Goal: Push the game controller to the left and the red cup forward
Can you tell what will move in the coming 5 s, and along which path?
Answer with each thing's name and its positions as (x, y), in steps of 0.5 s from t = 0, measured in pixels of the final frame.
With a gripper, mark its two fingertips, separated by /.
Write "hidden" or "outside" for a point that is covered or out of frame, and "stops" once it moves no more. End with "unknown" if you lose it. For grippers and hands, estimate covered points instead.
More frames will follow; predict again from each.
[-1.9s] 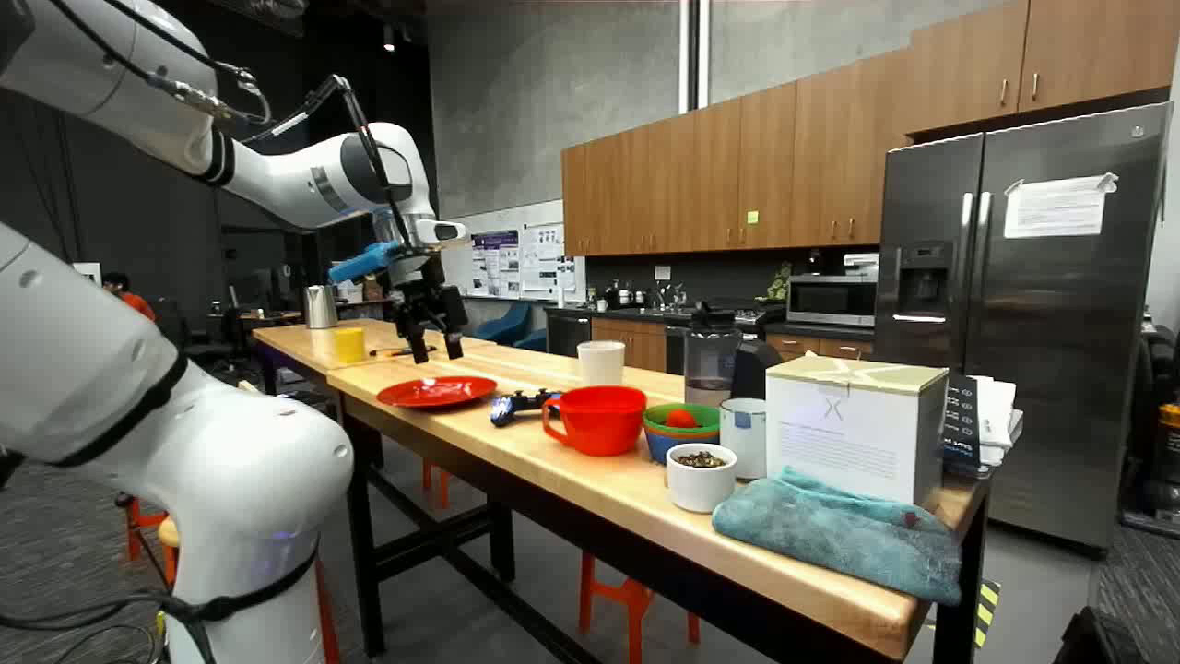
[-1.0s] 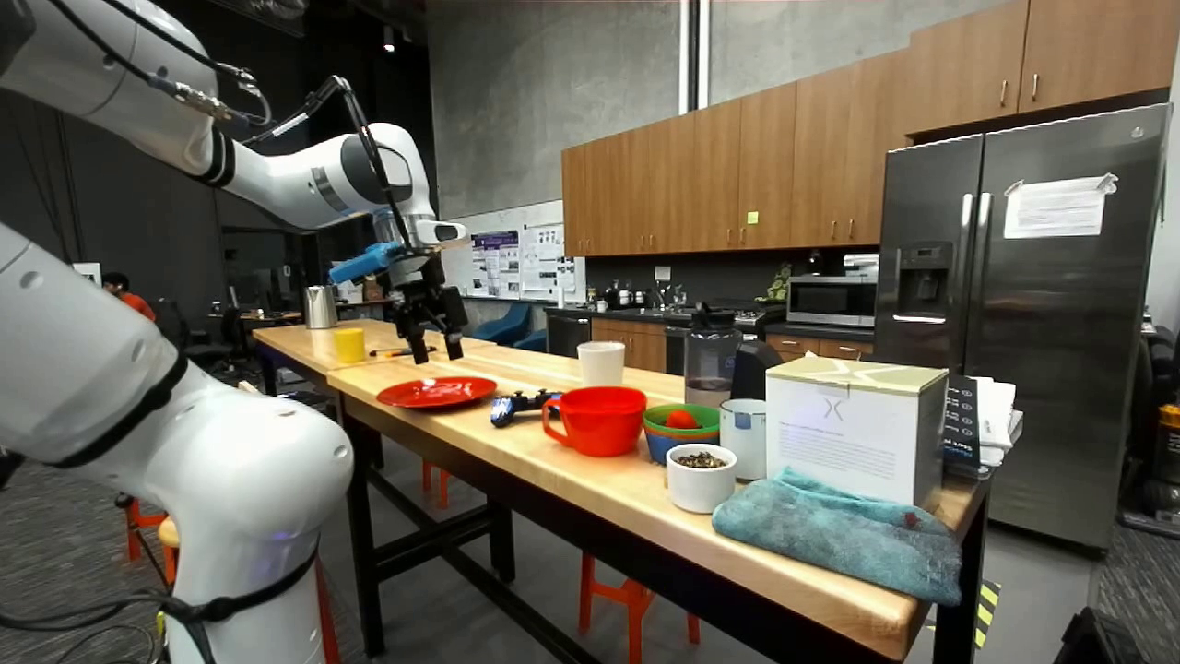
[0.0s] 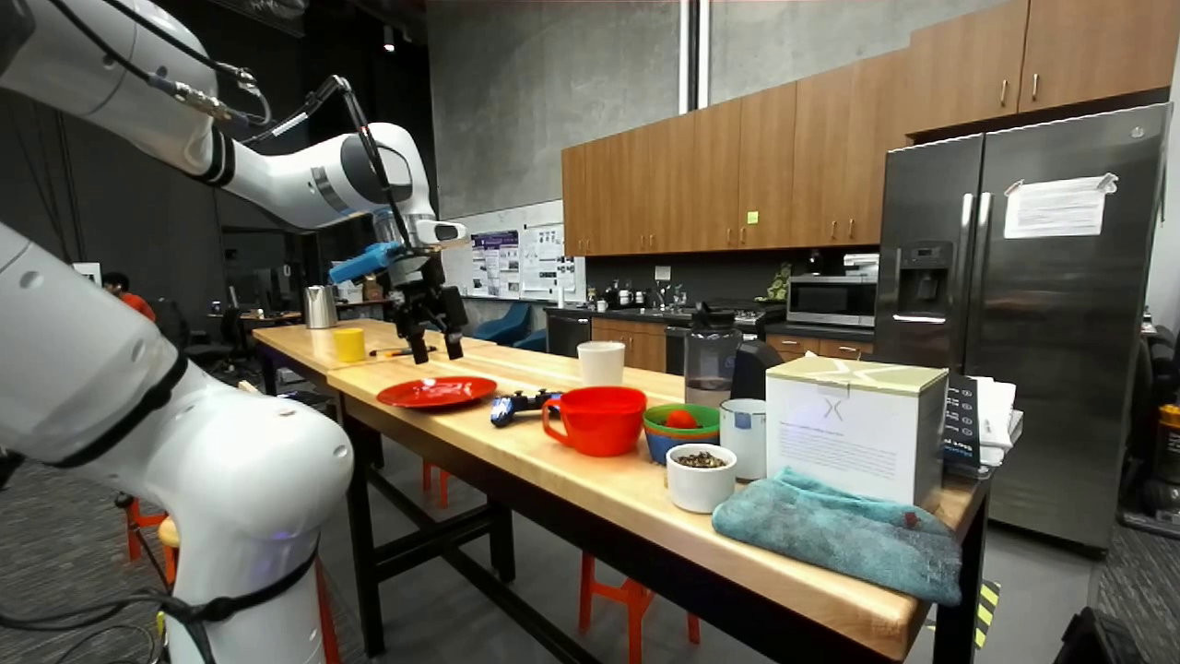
gripper: (456, 361)/(425, 365) (456, 361)/(425, 365) (456, 361)/(425, 365) (456, 361)/(425, 365) (462, 373)/(430, 379) (477, 398)/(445, 408) (491, 419)/(462, 435) (494, 427)/(480, 436) (478, 411)/(477, 411) (428, 390)/(422, 392) (388, 352)/(362, 355)

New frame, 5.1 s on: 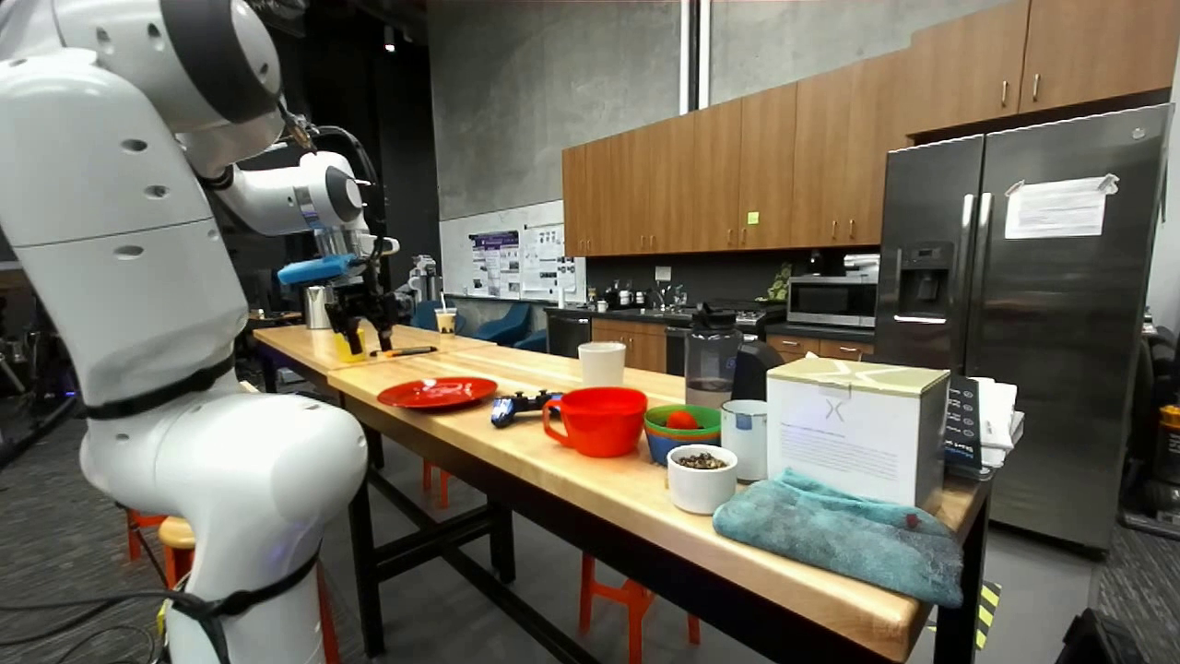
gripper: (387, 350)/(360, 353) (391, 348)/(357, 351) (388, 351)/(351, 354) (391, 380)/(358, 385) (412, 399)/(386, 410) (403, 403)/(388, 426) (375, 401)/(372, 435) (373, 403)/(371, 437) (360, 414)/(363, 453) (383, 449)/(402, 492) (444, 429)/(462, 466)

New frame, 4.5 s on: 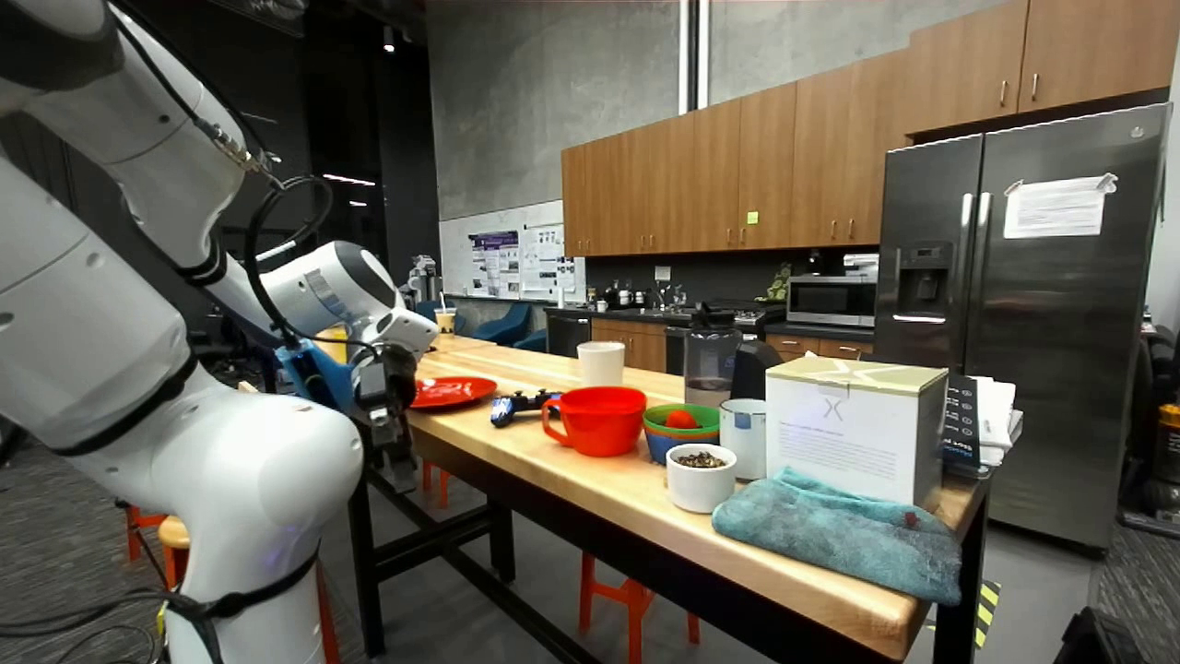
red cup: (599, 421) (599, 421) (599, 421) (599, 421) (599, 421) (608, 418) (634, 410) (645, 405) stops
gripper: (390, 448)/(409, 490) (446, 428)/(464, 464) (463, 423)/(479, 457) (463, 423)/(479, 456) (483, 435)/(495, 459) (551, 418)/(561, 438) (587, 412)/(599, 433) (593, 409)/(604, 428) (611, 397)/(619, 412) (604, 395)/(611, 404) (567, 397)/(567, 396)

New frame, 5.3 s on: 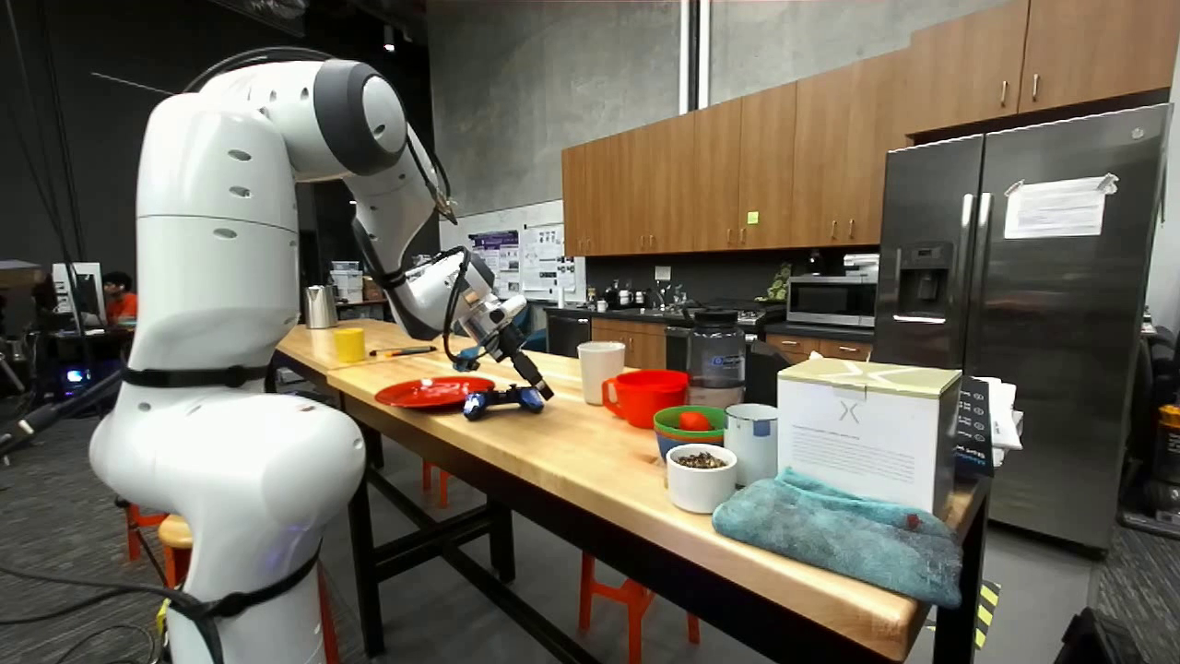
gripper: (551, 398)/(548, 395) (558, 387)/(556, 387) (591, 366)/(597, 372) (582, 364)/(587, 377) (557, 370)/(551, 385) (521, 396)/(506, 408) (508, 398)/(494, 407) (505, 394)/(496, 397) (514, 390)/(508, 391) (527, 388)/(524, 387) (539, 387)/(537, 387)

